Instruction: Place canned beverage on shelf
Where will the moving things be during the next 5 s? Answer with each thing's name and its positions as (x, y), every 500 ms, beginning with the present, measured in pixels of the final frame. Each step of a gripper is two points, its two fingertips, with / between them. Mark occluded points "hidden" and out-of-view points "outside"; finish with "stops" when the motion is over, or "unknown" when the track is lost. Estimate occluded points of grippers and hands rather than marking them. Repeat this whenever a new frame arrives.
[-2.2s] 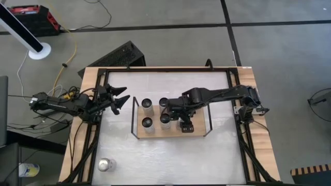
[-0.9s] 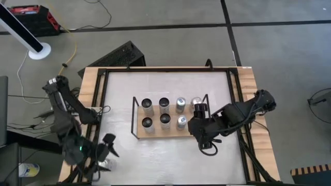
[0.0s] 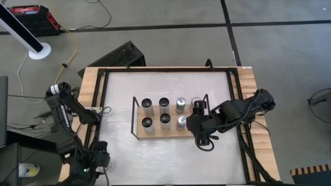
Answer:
silver beverage can: (107, 165) (107, 165) (107, 165) (106, 165) (106, 165) hidden hidden (147, 152) hidden hidden hidden
robot's left gripper: (110, 161)/(106, 173) (109, 160)/(105, 172) (107, 158)/(104, 170) (105, 159)/(103, 171) (114, 157)/(110, 167) (136, 147)/(131, 156) (151, 147)/(145, 155) (154, 149)/(148, 156) (149, 152)/(143, 160) (150, 148)/(144, 156) (152, 148)/(145, 156)

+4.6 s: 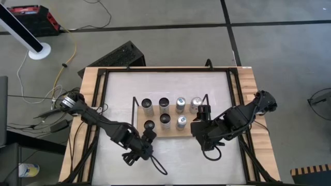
robot's left gripper: (151, 147)/(145, 155) (151, 150)/(144, 158) (149, 156)/(142, 164) (150, 156)/(143, 165) (150, 155)/(143, 164) (135, 141)/(131, 151) (128, 137)/(126, 148) stops
robot's right gripper: (195, 134)/(195, 120) (195, 134)/(195, 120) (195, 134)/(194, 121) (195, 134)/(194, 121) (195, 134)/(194, 121) (187, 150)/(185, 137) (163, 154)/(162, 142) (154, 156)/(153, 154) (150, 144)/(150, 144) (152, 138)/(152, 138) (154, 135)/(154, 135)

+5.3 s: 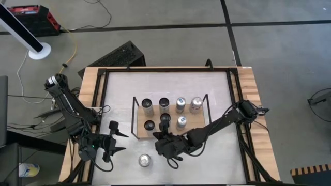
robot's left gripper: (129, 138)/(126, 149) (129, 138)/(126, 148) (129, 138)/(126, 149) (129, 138)/(126, 148) (129, 138)/(126, 149) (121, 121)/(120, 131) (111, 120)/(108, 130) (112, 116)/(109, 125) stops
robot's right gripper: (153, 133)/(153, 133) (152, 130)/(152, 130) (151, 127)/(151, 127) (149, 152)/(149, 151) (146, 166)/(144, 163) (149, 172)/(144, 161) (146, 168)/(141, 158) (146, 167)/(141, 156) stops

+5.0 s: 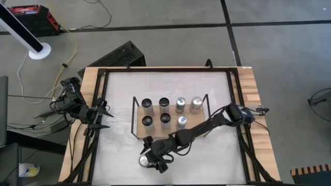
silver beverage can: (145, 160) (146, 161) (150, 160) (167, 156) (188, 144) (196, 129) (197, 123) stops
robot's left gripper: (113, 117)/(110, 126) (113, 117)/(110, 127) (113, 117)/(110, 127) (113, 117)/(110, 127) (113, 117)/(110, 127) (113, 118)/(110, 127) (113, 118)/(110, 127) (114, 118)/(110, 127) (114, 118)/(110, 127) (114, 118)/(110, 127) (116, 107)/(115, 116)
robot's right gripper: (147, 168)/(140, 154) (147, 167)/(141, 156) (151, 169)/(146, 159) (167, 162)/(162, 152) (188, 151)/(185, 139) (196, 131)/(196, 120) (196, 125)/(197, 116) (195, 124)/(197, 115) (196, 126)/(198, 115) (195, 125)/(196, 113) (200, 114)/(201, 102)

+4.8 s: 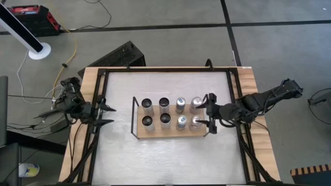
robot's left gripper: (115, 112)/(114, 121) (115, 100)/(116, 108) (112, 89)/(115, 97) (121, 97)/(122, 105) (125, 107)/(124, 115) (125, 111)/(123, 119) (128, 115)/(126, 122) stops
robot's right gripper: (195, 121)/(196, 108) (209, 104)/(210, 96) (213, 100)/(214, 99) (217, 101)/(217, 101) (210, 108)/(210, 108) (208, 111)/(208, 111) (208, 111)/(208, 110) stops

